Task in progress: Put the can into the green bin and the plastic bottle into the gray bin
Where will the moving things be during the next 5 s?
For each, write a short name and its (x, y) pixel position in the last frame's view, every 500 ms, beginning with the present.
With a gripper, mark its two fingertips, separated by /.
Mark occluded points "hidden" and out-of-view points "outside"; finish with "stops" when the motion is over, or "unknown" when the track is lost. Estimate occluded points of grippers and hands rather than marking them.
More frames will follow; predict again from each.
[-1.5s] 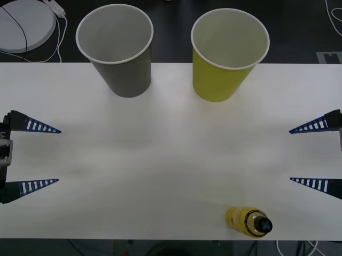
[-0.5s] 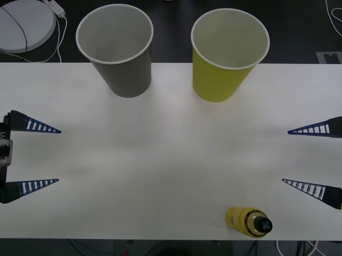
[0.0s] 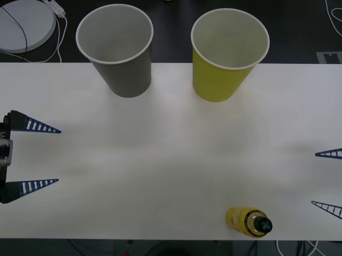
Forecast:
robot's right gripper: (313, 201)/(316, 156) (333, 222)/(335, 177) (327, 238)/(331, 192) (304, 246)/(308, 202) (283, 240)/(291, 198) (268, 246)/(274, 203) (260, 242)/(266, 198) (258, 241)/(263, 196) (250, 244)/(253, 198) (244, 247)/(246, 200) (242, 246)/(243, 200)

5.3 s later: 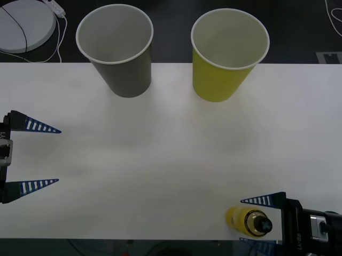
yellow-labeled plastic bottle: (248, 221) (254, 217) (259, 213) (264, 207) (265, 194) (265, 180) (264, 169) (262, 159) (259, 148) (245, 124) (234, 92)
robot's right gripper: (241, 240)/(242, 204) (242, 226)/(242, 216) (246, 223)/(247, 213) (257, 210)/(258, 200) (262, 196)/(264, 186) (255, 179)/(259, 169) (240, 162)/(245, 153) (243, 151)/(249, 143) (242, 137)/(249, 129) (228, 113)/(235, 106) (216, 79)/(224, 72)

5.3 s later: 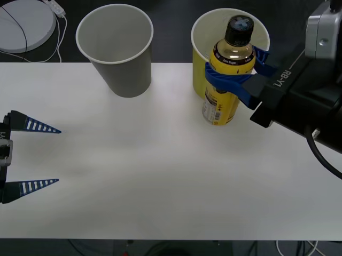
yellow-labeled plastic bottle: (228, 73) (200, 65) (172, 58) (152, 45) (133, 32) (118, 17) (110, 5) (110, 1) (111, 1) stops
robot's right gripper: (209, 59)/(217, 52) (180, 45)/(188, 38) (149, 41)/(158, 34) (126, 28)/(136, 22) (105, 7)/(115, 3) outside outside outside outside outside outside

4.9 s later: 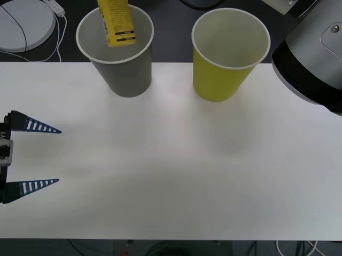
yellow-labeled plastic bottle: (112, 0) (115, 18) (118, 37) (120, 49) stops
robot's right gripper: outside outside outside outside outside outside outside (101, 10)/outside (124, 33)/(159, 10) (156, 70)/(180, 36) (187, 118)/(198, 71)

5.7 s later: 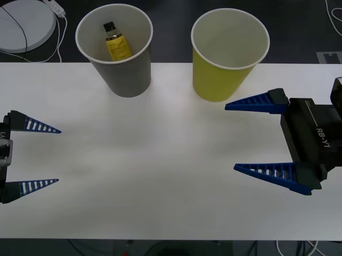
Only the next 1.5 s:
robot's right gripper: (238, 165)/(229, 109) (268, 179)/(253, 120) (276, 181)/(263, 122) (277, 173)/(268, 112)

